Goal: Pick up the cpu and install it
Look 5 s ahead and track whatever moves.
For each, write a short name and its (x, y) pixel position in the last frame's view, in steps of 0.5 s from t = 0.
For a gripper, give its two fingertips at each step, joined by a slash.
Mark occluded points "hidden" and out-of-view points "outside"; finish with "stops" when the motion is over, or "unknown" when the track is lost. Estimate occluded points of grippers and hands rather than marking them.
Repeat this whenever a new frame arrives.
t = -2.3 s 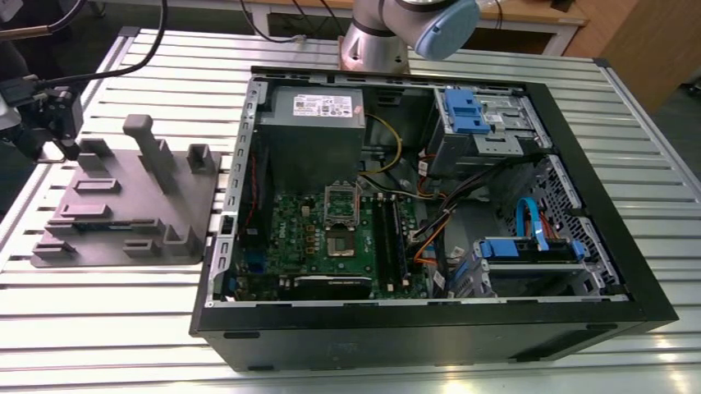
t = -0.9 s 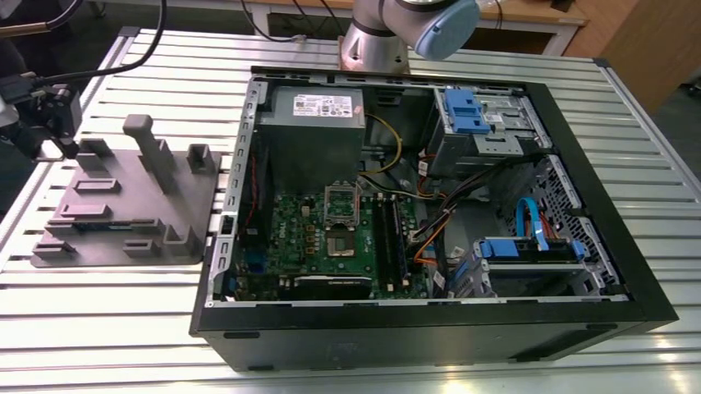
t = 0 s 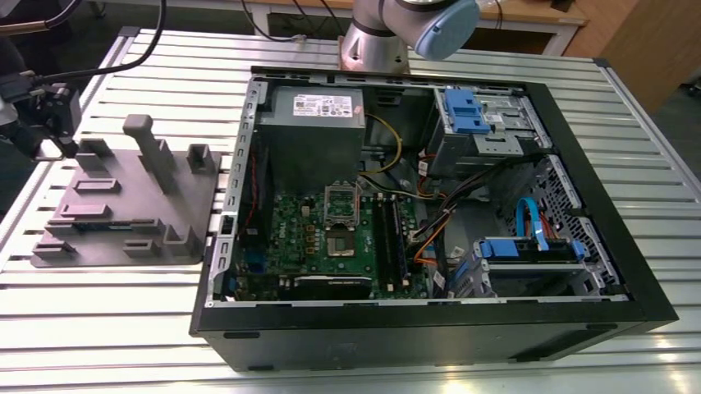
small flat CPU chip: (49, 159) (48, 158) (48, 157) (47, 156) (46, 155) (46, 155) (46, 154) (44, 152) (43, 151) (43, 151) (33, 139)
gripper: (73, 159)/(41, 159) (72, 158)/(40, 158) (72, 157)/(39, 157) (71, 156)/(39, 157) (71, 156)/(38, 156) (71, 156)/(38, 156) (70, 155)/(37, 155) (69, 154)/(37, 155) (67, 152)/(35, 152) (67, 152)/(34, 152) (58, 141)/(24, 141)

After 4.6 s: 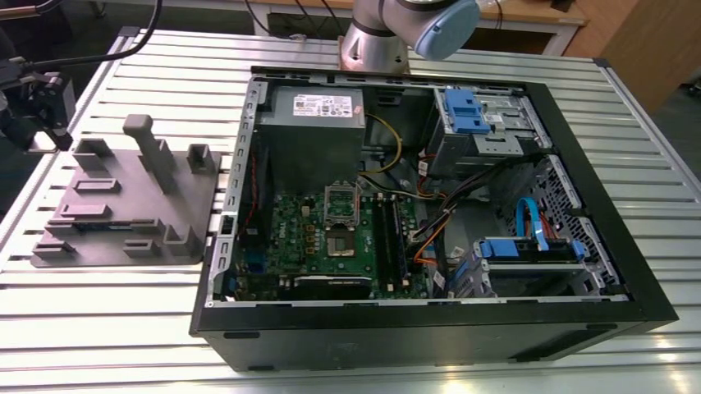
small flat CPU chip: (43, 151) (30, 136) (27, 134) (26, 134) stops
gripper: (67, 152)/(34, 152) (53, 135)/(18, 135) stops

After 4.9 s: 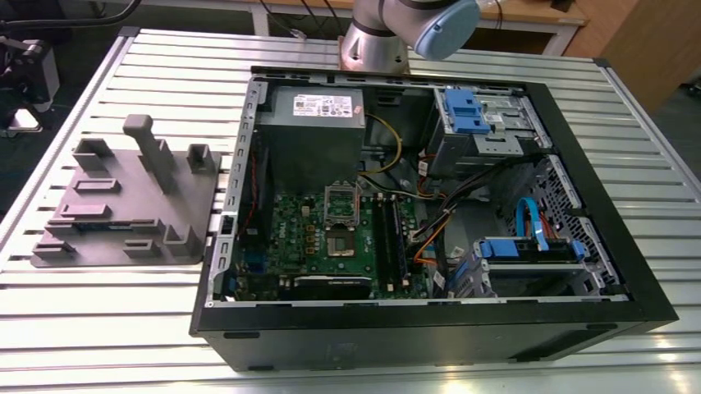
small flat CPU chip: (24, 129) (22, 127) (21, 126) (19, 124) (18, 122) (16, 120) (15, 119) (15, 118) (14, 117) (12, 115) (6, 108)
gripper: (50, 130)/(15, 131) (49, 128)/(13, 129) (47, 126)/(11, 126) (46, 125)/(10, 125) (44, 123)/(8, 123) (42, 121)/(6, 121) (41, 119)/(4, 119) (40, 118)/(3, 118) (40, 118)/(3, 118) (40, 118)/(3, 118) (36, 113)/outside

